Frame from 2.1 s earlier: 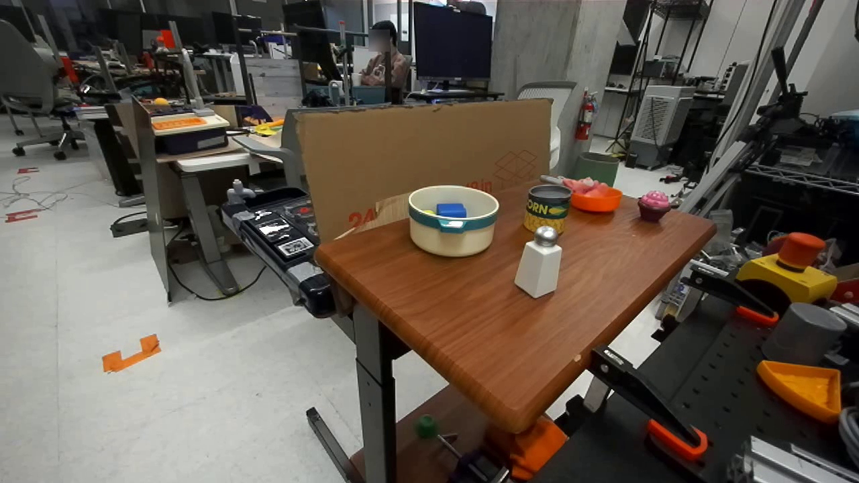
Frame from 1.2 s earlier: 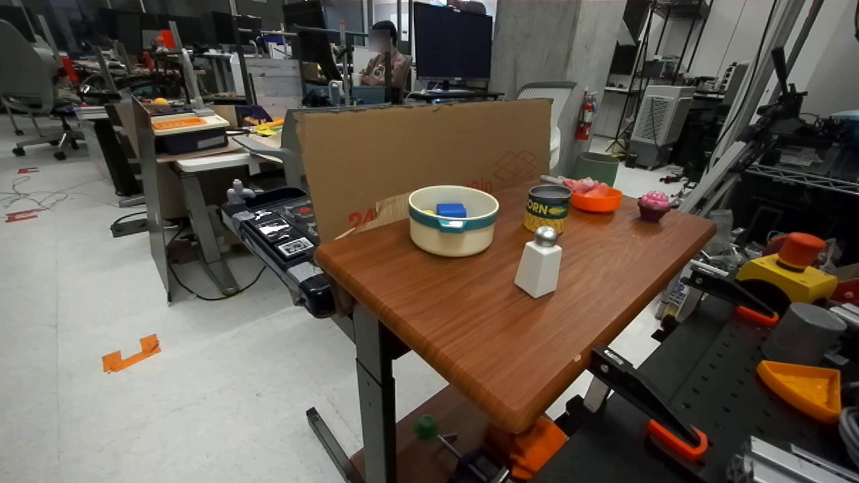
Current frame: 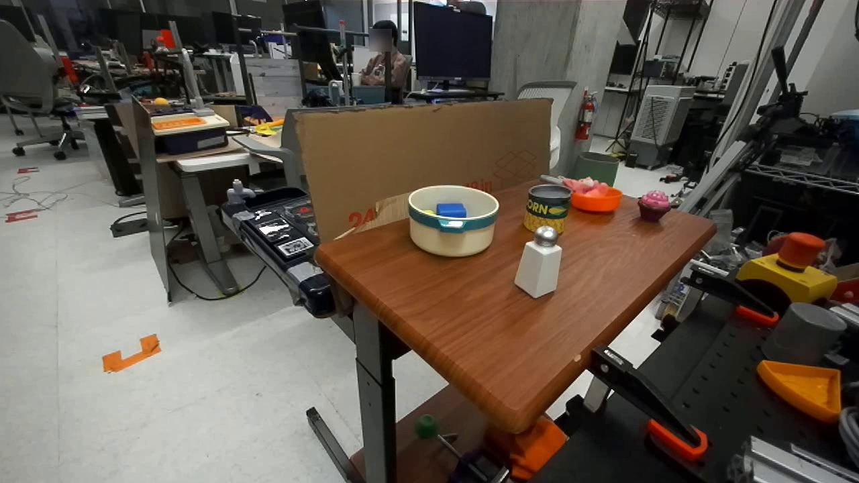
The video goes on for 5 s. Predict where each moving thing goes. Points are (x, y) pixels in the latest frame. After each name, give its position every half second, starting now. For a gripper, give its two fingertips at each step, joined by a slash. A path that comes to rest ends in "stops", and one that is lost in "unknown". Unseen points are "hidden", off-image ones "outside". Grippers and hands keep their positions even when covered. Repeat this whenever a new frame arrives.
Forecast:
gripper: outside outside outside outside outside (675, 5)/outside (673, 19)/(663, 2) (684, 13)/outside (685, 19)/(655, 10) (680, 45)/(651, 36) (674, 72)/(647, 62)

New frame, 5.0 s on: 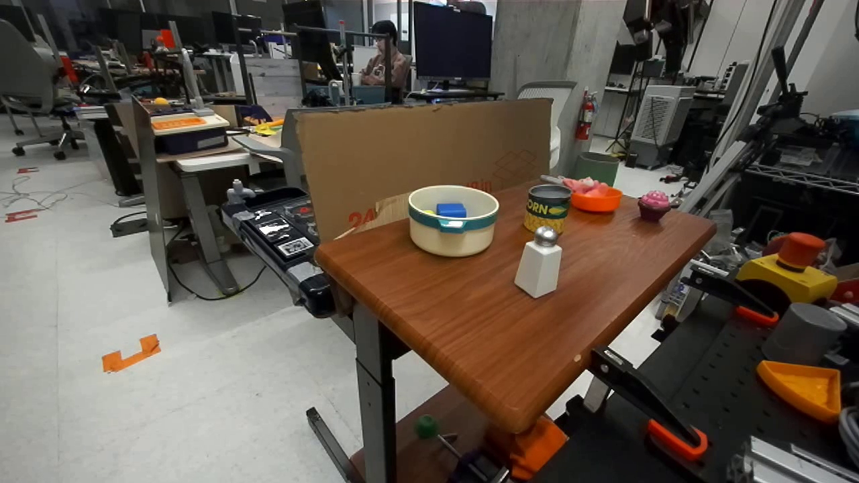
gripper: (674, 72)/(647, 62) (673, 77)/(646, 67) (679, 74)/(650, 71) (668, 76)/(645, 71) (671, 76)/(647, 71) (667, 103)/(642, 103) (664, 120)/(639, 120) (669, 111)/(639, 119) stops

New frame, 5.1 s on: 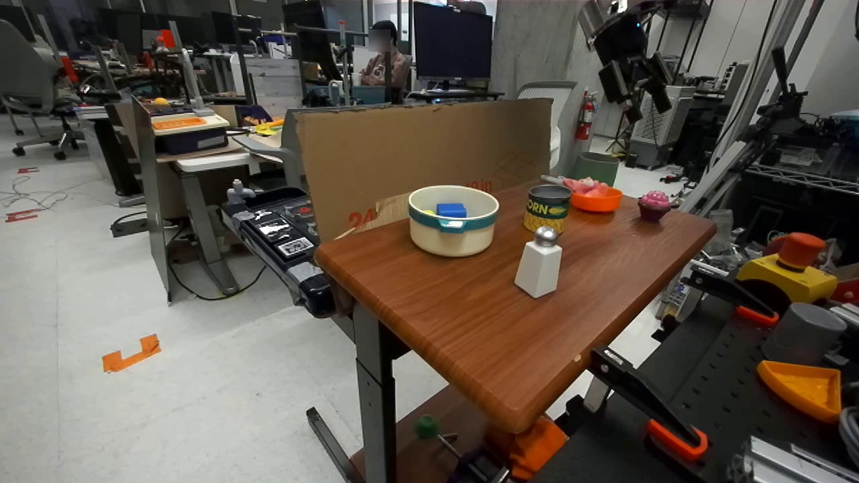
gripper: (666, 110)/(639, 121) (664, 109)/(640, 118) (662, 108)/(640, 115) (666, 106)/(646, 107) (662, 105)/(640, 109) (645, 106)/(624, 113) (623, 104)/(604, 112) (607, 109)/(595, 110) (617, 111)/(602, 110) (625, 111)/(607, 110) (621, 110)/(598, 111)

